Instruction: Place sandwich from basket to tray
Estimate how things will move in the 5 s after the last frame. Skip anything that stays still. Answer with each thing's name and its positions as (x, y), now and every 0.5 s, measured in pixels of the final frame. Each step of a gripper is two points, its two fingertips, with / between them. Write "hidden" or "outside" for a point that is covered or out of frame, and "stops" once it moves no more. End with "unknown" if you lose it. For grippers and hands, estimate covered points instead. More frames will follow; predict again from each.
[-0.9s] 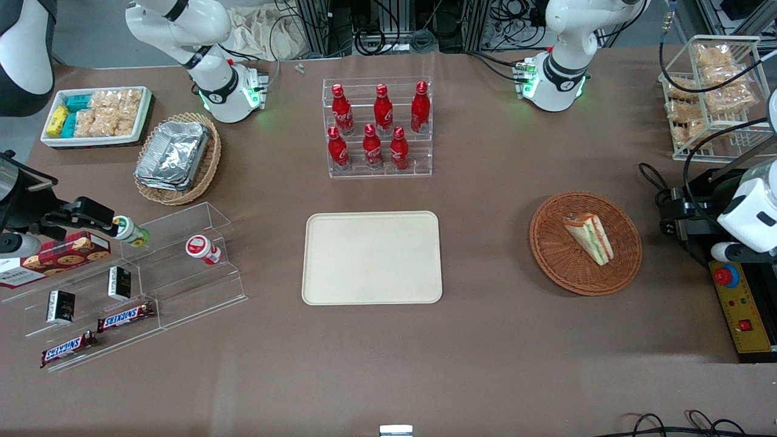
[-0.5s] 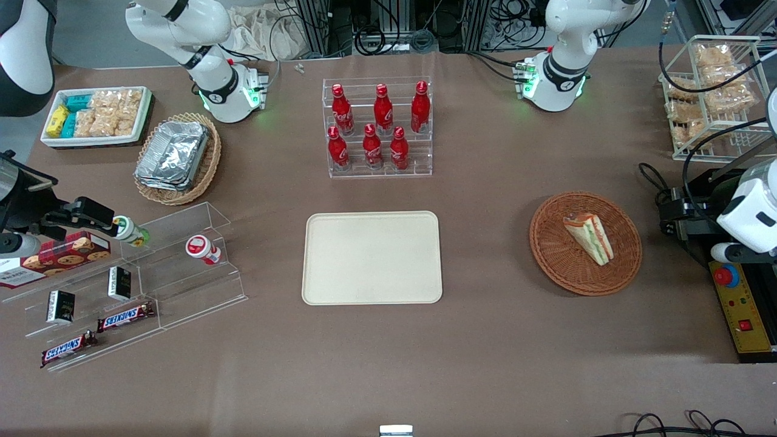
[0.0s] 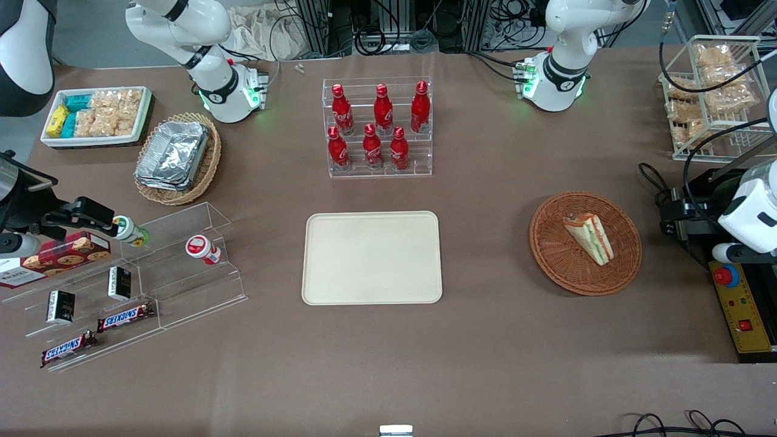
wrapped triangular sandwich: (590, 237) (590, 237) (590, 237) (590, 237) (590, 237) (590, 237) (590, 237) (595, 233) (615, 229) (587, 225) (522, 237)
gripper: (664, 219)/(714, 217) (661, 219)/(710, 216) (627, 211)/(672, 208) (600, 214)/(638, 207) (587, 225)/(618, 212) (583, 234)/(609, 218) (581, 234)/(601, 218) (590, 226)/(595, 222) (613, 218)/(619, 214) (588, 210)/(595, 208) (512, 201)/(519, 201)

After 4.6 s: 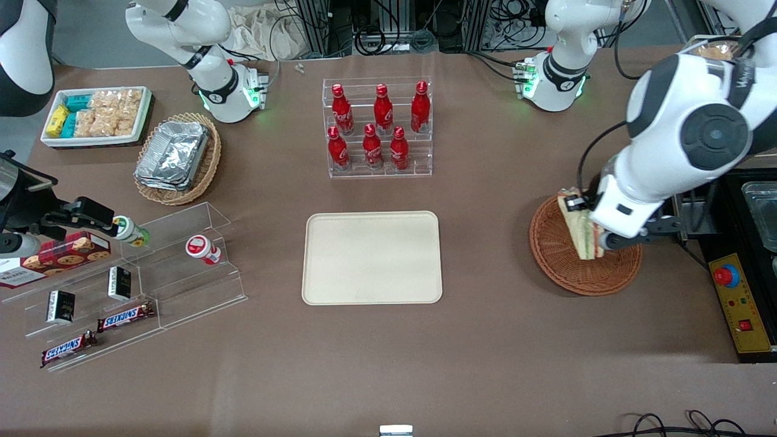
wrapped triangular sandwich: (582, 225) (512, 239) (442, 254) (433, 257) (429, 259) stops
gripper: (579, 208)/(585, 206) (499, 204)/(506, 204) (441, 235)/(446, 235) (423, 243)/(428, 243) (423, 248)/(429, 247) (421, 251)/(444, 247) (470, 240)/(509, 234) (549, 221)/(593, 217) (604, 216)/(650, 210) (621, 221)/(669, 215) (639, 229)/(685, 219)

